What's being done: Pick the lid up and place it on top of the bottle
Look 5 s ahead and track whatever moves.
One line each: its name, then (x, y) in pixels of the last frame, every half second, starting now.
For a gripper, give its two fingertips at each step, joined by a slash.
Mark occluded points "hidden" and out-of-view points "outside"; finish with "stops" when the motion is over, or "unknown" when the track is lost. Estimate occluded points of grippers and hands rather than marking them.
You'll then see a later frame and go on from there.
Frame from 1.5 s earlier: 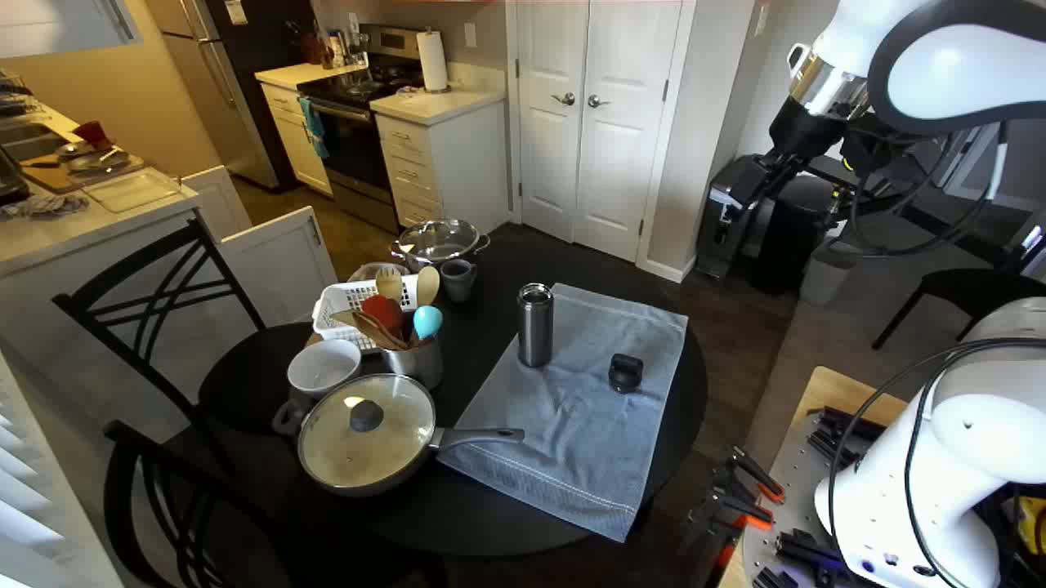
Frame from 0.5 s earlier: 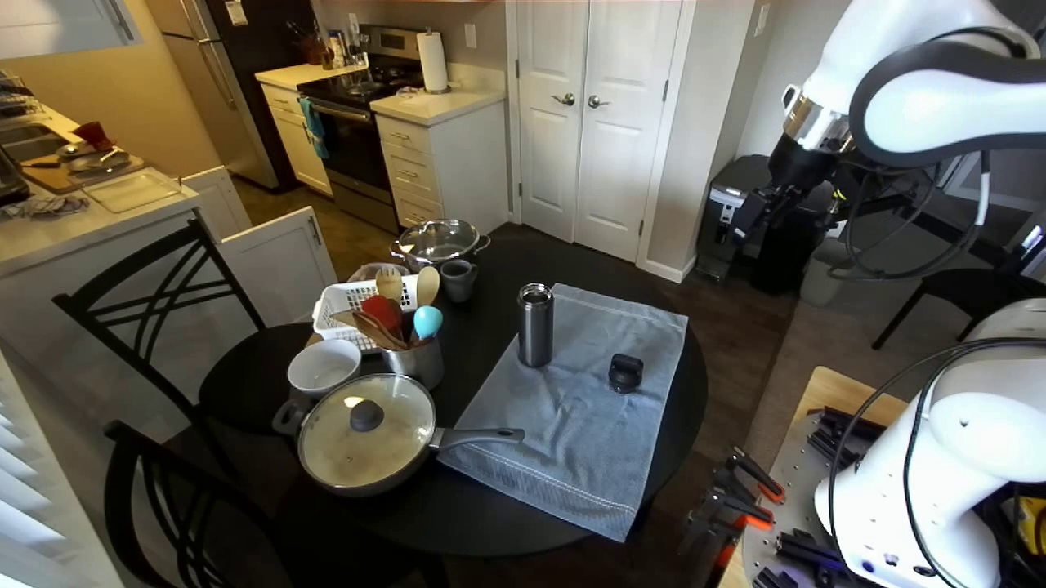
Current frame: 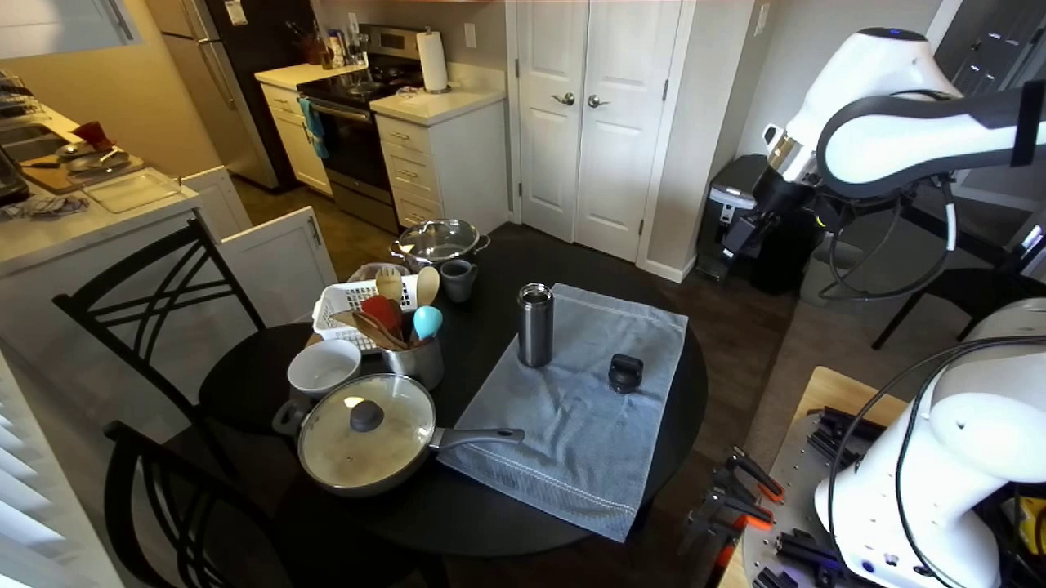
gripper: (750, 246)/(724, 264) (708, 289)/(690, 311) (690, 310)/(676, 336) (689, 309)/(675, 334) (658, 310)/(645, 336) (629, 328)/(621, 355) (632, 337)/(628, 362) (636, 339)/(629, 365) (635, 338)/(626, 363) (635, 350)/(625, 373) (624, 348)/(615, 373)

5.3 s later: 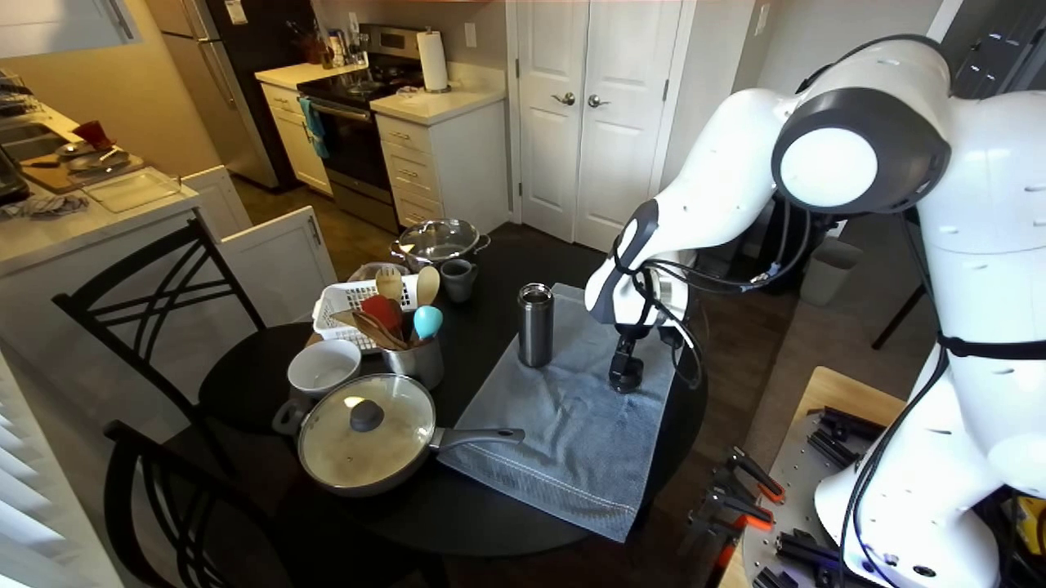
black bottle lid: (626, 372) (626, 372) (623, 369) (619, 363) (607, 327) (595, 291) (582, 262) (566, 253) (550, 245) (537, 255) (535, 270)
gripper: (625, 353)/(616, 377) (630, 357)/(623, 376) (628, 358)/(626, 365) (621, 355)/(619, 362) (609, 308)/(607, 315) (602, 265)/(600, 273) (586, 253)/(584, 260) (566, 244)/(564, 251) (553, 232)/(551, 239) (539, 239)/(536, 245) (535, 261)/(533, 267)

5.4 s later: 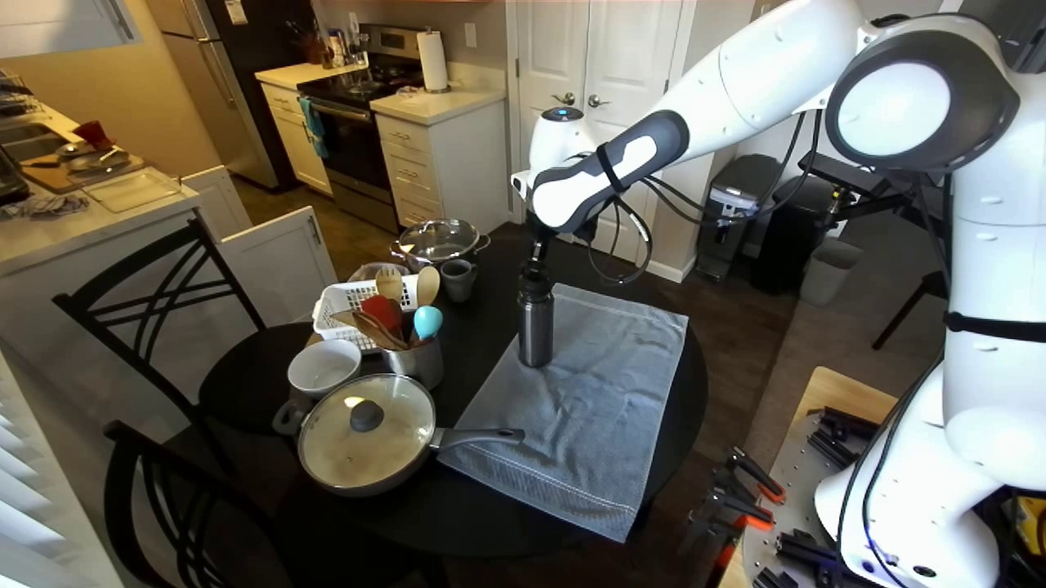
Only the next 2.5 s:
gripper: (537, 268)/(535, 275) (540, 268)/(538, 274) (540, 273)/(538, 279) (540, 272)/(538, 281) (544, 262)/(538, 284) (545, 239)/(536, 265)

